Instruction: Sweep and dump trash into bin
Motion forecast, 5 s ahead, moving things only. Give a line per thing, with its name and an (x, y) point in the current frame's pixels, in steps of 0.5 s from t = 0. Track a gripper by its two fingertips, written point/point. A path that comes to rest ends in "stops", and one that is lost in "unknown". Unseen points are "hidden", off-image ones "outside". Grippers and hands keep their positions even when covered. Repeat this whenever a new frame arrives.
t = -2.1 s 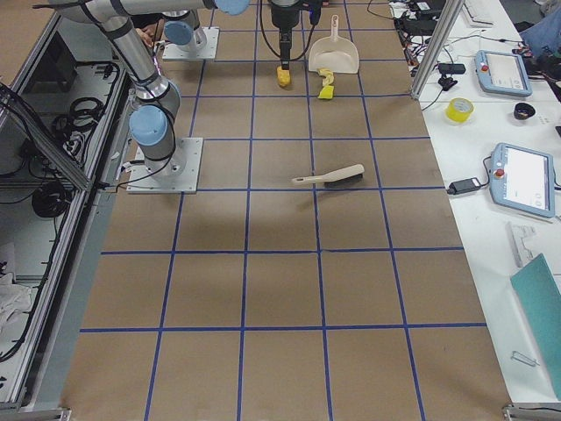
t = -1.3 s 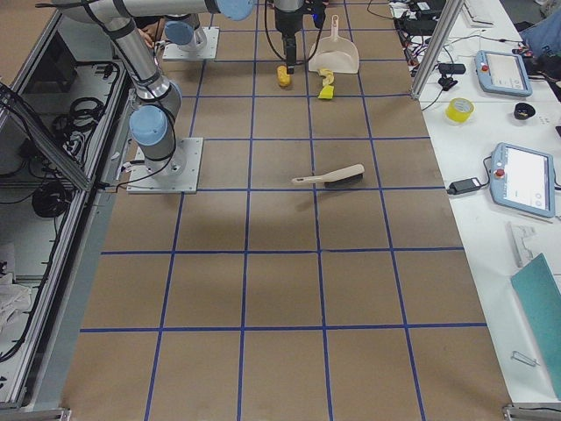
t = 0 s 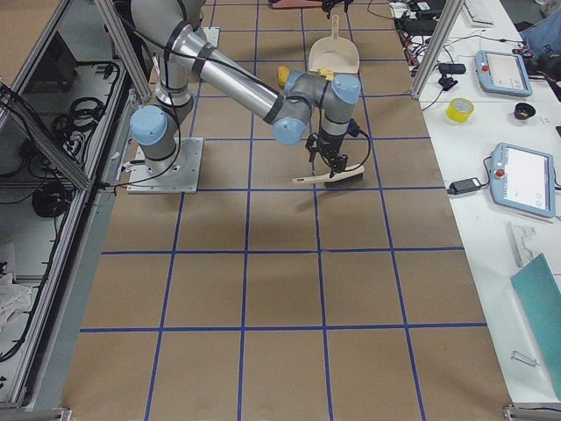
beige hand brush with black bristles: (334, 177) (330, 174) (327, 170) (325, 158) (323, 137) (322, 117) (320, 102) (320, 86) (322, 70) (324, 55) (324, 48)
curved yellow croissant piece: (326, 76) (326, 76) (326, 76) (330, 77) (337, 78) (344, 80) (345, 80) (345, 76) (345, 66) (345, 55) (341, 56)
robot's left gripper: (345, 15)/(329, 20) (343, 24)/(327, 26) (343, 29)/(328, 31) (339, 31)/(331, 32) (337, 30)/(331, 30) (332, 31)/(326, 32) (331, 32)/(325, 32) (331, 30)/(325, 31) stops
robot's right gripper: (311, 162)/(329, 177) (300, 172)/(317, 186) (300, 179)/(311, 188) (305, 181)/(309, 185) (306, 153)/(310, 158) (294, 118)/(296, 122) (291, 93)/(291, 97) (299, 82)/(299, 86) (309, 63)/(309, 68) (303, 47)/(303, 52) (298, 40)/(298, 44)

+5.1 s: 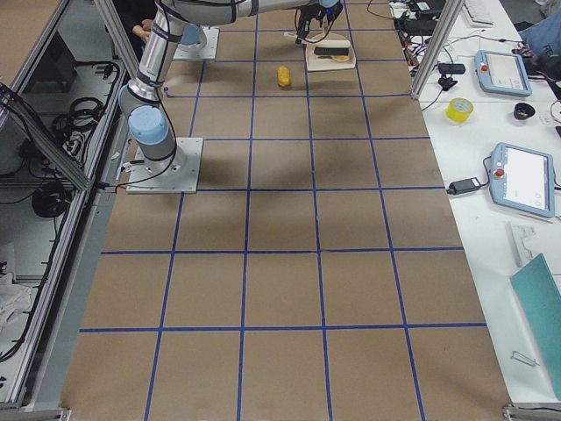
beige hand brush with black bristles: (323, 46) (300, 59) (276, 71) (267, 73) (275, 64) (284, 56) (297, 64) (311, 72) (323, 94) (333, 118) (336, 139)
beige dustpan: (330, 49) (315, 49) (299, 50) (292, 50) (294, 48) (299, 45) (306, 35) (314, 26) hidden hidden hidden
yellow sponge piece: hidden hidden hidden (286, 50) (288, 47) (294, 41) hidden hidden hidden hidden hidden
curved yellow croissant piece: (340, 57) (324, 57) (309, 56) (301, 56) (304, 54) (308, 49) hidden hidden hidden hidden hidden
orange-yellow oval lump: (283, 76) (283, 76) (283, 76) (284, 71) (287, 61) (294, 50) hidden hidden hidden hidden hidden
robot's left gripper: (328, 28)/(322, 28) (317, 27)/(311, 27) (296, 28)/(290, 28) (291, 28)/(285, 28) (294, 26)/(287, 26) (297, 21)/(291, 21) (299, 20)/(292, 21) (302, 14)/(295, 15) outside outside outside
robot's right gripper: (297, 40)/(298, 44) (274, 51)/(274, 54) (247, 64)/(245, 67) (242, 63)/(240, 67) (255, 54)/(253, 57) (261, 48)/(261, 52) (271, 54)/(270, 57) (284, 64)/(283, 67) (297, 83)/(297, 87) (301, 112)/(301, 117) (309, 143)/(309, 149)

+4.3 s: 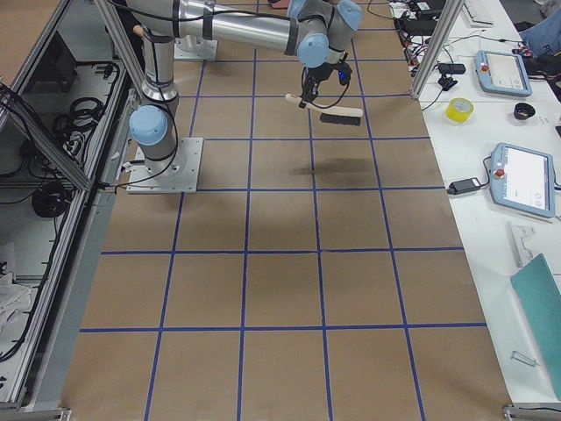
beige hand brush with black bristles: (331, 111) (334, 131) (338, 152) (341, 173) (339, 175) stops
robot's right gripper: (301, 102)/(301, 107) (306, 132)/(306, 137) (311, 160)/(311, 165) (311, 170)/(312, 175) (310, 172)/(311, 177) (310, 169)/(311, 179) (313, 165)/(314, 180) (318, 140)/(321, 159) (307, 94)/(312, 111) (295, 58)/(298, 75) (305, 48)/(307, 65)

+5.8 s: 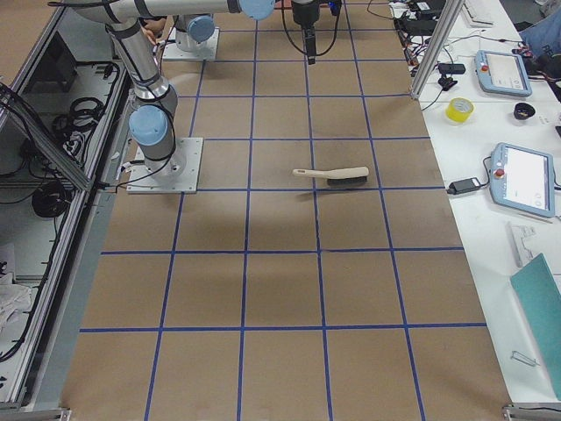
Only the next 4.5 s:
beige dustpan: hidden hidden (340, 35) (338, 42) (336, 49) stops
robot's left gripper: outside outside (335, 21)/(329, 22) (335, 31)/(329, 32) (335, 33)/(329, 33) (336, 32)/(325, 31) (337, 19)/(318, 19) (333, 1)/(315, 6) outside outside

